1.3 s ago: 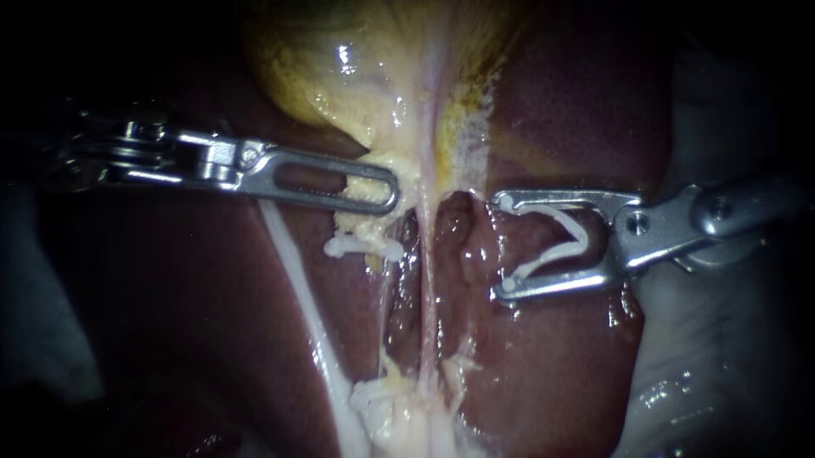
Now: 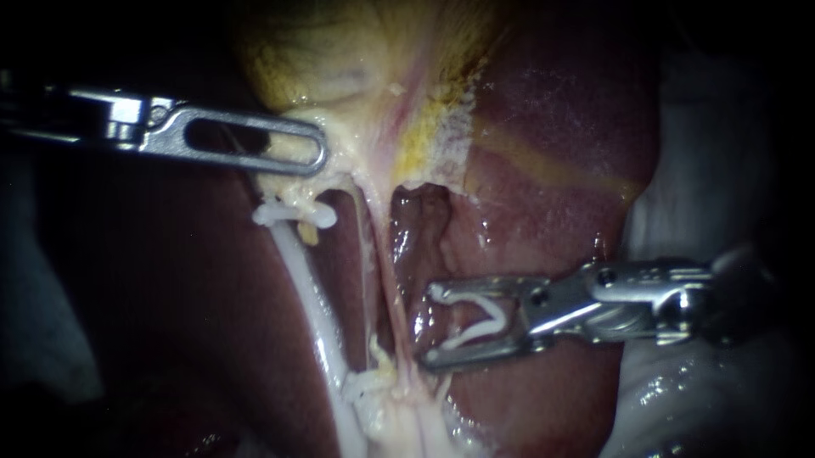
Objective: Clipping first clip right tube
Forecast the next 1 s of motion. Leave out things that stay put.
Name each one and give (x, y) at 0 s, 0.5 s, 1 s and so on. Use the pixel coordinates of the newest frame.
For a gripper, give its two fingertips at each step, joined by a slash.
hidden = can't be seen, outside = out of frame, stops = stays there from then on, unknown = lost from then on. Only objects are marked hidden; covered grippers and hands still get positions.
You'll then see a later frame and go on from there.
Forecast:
white surgical clip: (469, 317) (413, 346) (402, 360)
right gripper: (428, 290)/(420, 364) (372, 323)/(365, 392) (363, 359)/(360, 377)

